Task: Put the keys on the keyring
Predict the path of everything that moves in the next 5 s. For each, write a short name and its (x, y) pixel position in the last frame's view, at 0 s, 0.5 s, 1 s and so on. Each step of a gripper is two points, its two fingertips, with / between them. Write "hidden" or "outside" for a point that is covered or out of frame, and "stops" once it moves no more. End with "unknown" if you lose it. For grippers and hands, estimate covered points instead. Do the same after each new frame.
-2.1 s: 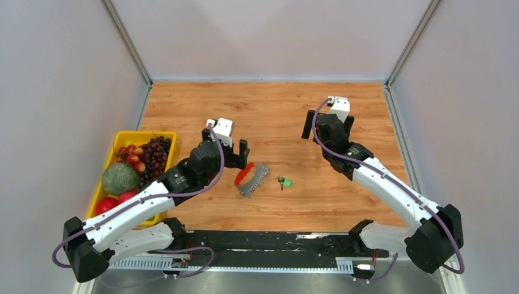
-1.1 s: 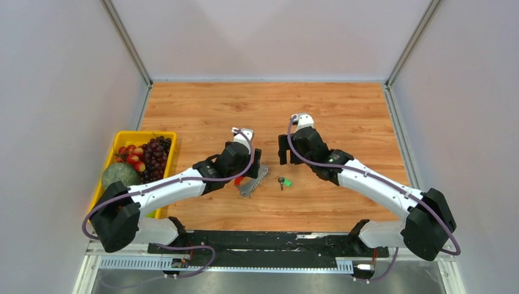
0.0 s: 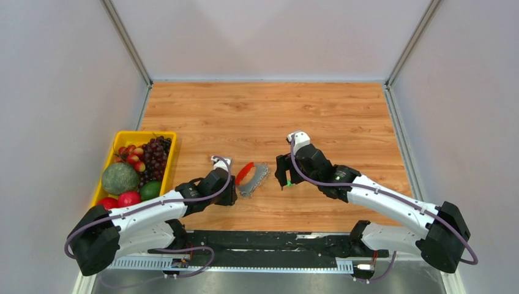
metal keyring holder with red handle: (252, 179) (252, 179) (252, 179) (252, 178) (248, 184) (249, 190) (255, 183) (253, 180) (253, 188) (249, 197) (247, 191)
robot's left gripper: (229, 196)/(236, 197) (234, 193)/(240, 194) (237, 192)/(239, 193) (237, 190)/(237, 190) (240, 182)/(240, 182) (249, 176)/(249, 176) (250, 173)/(250, 173) (248, 171)/(248, 171) stops
robot's right gripper: (276, 174)/(294, 167) (276, 175)/(293, 168) (276, 175)/(294, 168) (276, 176)/(293, 168) (276, 175)/(292, 166) (270, 182)/(278, 172) (264, 187)/(267, 179) (262, 181)/(263, 172) (255, 177)/(257, 169) (251, 177)/(252, 171) (249, 176)/(250, 173)

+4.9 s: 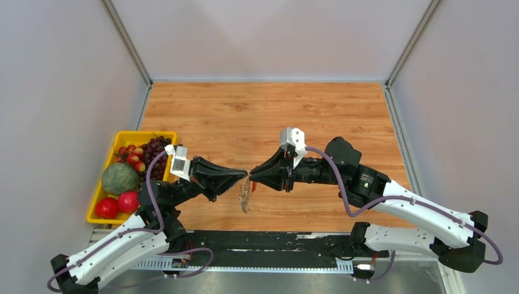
metal keyring holder with red handle: (247, 193) (250, 182) (262, 188) (275, 194) (299, 200) (308, 205) (306, 207) stops
robot's left gripper: (246, 172)/(246, 172) (246, 172)/(246, 172) (243, 165)/(245, 183) (252, 161)/(260, 175) (266, 167)/(277, 180) (282, 166)/(289, 184) (279, 169)/(284, 183) (278, 170)/(282, 179) (279, 172)/(282, 177) stops
robot's right gripper: (249, 177)/(250, 172) (249, 175)/(249, 175) (258, 175)/(258, 175) (279, 178)/(279, 178) (306, 186)/(306, 186) (313, 195)/(313, 195) stops

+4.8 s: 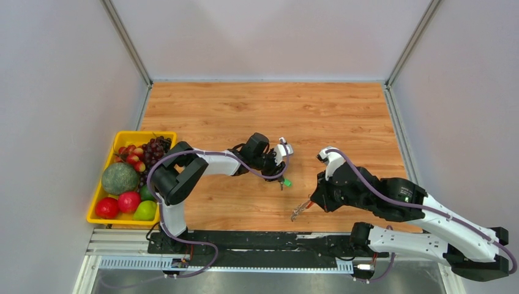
metal keyring holder with red handle: (302, 209) (305, 209) (299, 207) (295, 207) stops
key with green tag: (285, 183) (285, 182) (282, 179) (277, 178) (268, 183) (262, 187) (262, 187) (262, 187) (262, 188) (263, 182) (260, 181)
robot's left gripper: (281, 173)/(284, 179) (282, 176)/(282, 176) (278, 175)/(278, 175) (274, 172)/(274, 172) (259, 182)/(259, 182) (254, 179)/(258, 181) (255, 176)/(258, 177) (255, 181)/(257, 182) (255, 182)/(257, 184) (257, 183)/(257, 183) (260, 176)/(260, 176)
robot's right gripper: (312, 198)/(312, 198) (312, 198)/(312, 198) (305, 196)/(305, 196) (301, 195)/(301, 195) (299, 195)/(299, 195) stops

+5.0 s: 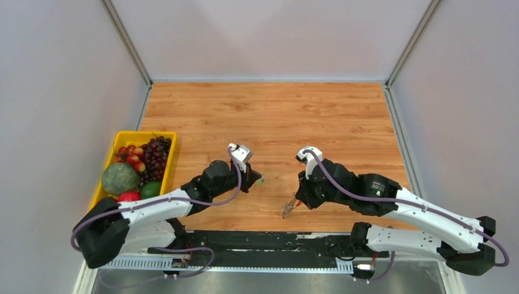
metal keyring holder with red handle: (291, 206) (281, 209) (275, 207) (270, 204) (266, 202) stops
key with green tag: (260, 181) (264, 185) (266, 196) (266, 197) (265, 192) stops
robot's left gripper: (261, 175)/(261, 175) (262, 182)/(262, 182) (266, 194)/(266, 194) (265, 193)/(265, 193) (264, 188)/(264, 188) (264, 185)/(264, 185) stops
robot's right gripper: (297, 196)/(297, 196) (287, 198)/(287, 198) (278, 196)/(278, 196) (271, 193)/(271, 193) (270, 189)/(270, 189) stops

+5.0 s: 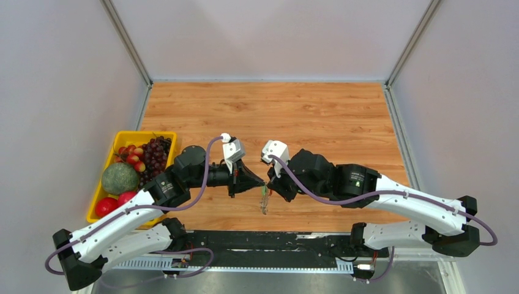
key with green tag: (264, 190) (265, 189) (267, 188) (264, 194) (264, 197) (260, 201) stops
robot's left gripper: (264, 182)/(264, 182) (263, 180)/(263, 180) (265, 181)/(265, 181) (264, 180)/(265, 186) (260, 184)/(260, 194) (261, 181)/(260, 193) (263, 187)/(262, 194) (262, 190)/(262, 192) stops

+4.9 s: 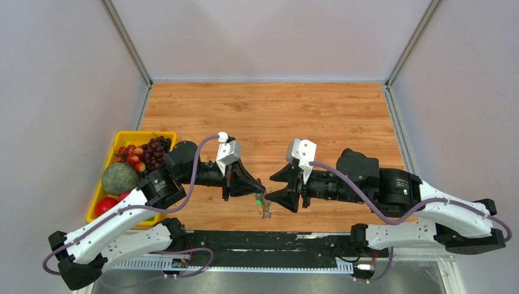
metal keyring holder with red handle: (264, 201) (258, 214) (257, 216) (255, 219) (255, 220) (258, 218) (262, 217) (262, 215) (267, 212) (268, 210) (265, 208)
key with green tag: (259, 200) (253, 205) (251, 209) (248, 213) (247, 214) (251, 212) (257, 208) (259, 205) (259, 203) (262, 201) (262, 198)
robot's left gripper: (264, 190)/(264, 190) (260, 196)/(260, 196) (258, 201)/(258, 201) (255, 203)/(255, 203) (254, 205)/(254, 205) (253, 203)/(253, 204) (254, 194)/(252, 203) (260, 192)/(259, 196) (260, 194)/(260, 194) (262, 192)/(262, 192) (261, 188)/(259, 200)
robot's right gripper: (265, 195)/(270, 178) (258, 194)/(260, 188) (255, 199)/(256, 195) (255, 201)/(255, 199) (254, 201)/(254, 201) (254, 200)/(254, 200) (261, 197)/(261, 197) (263, 196)/(263, 196) (265, 192)/(265, 192) (265, 189)/(265, 189) (263, 186)/(263, 186)

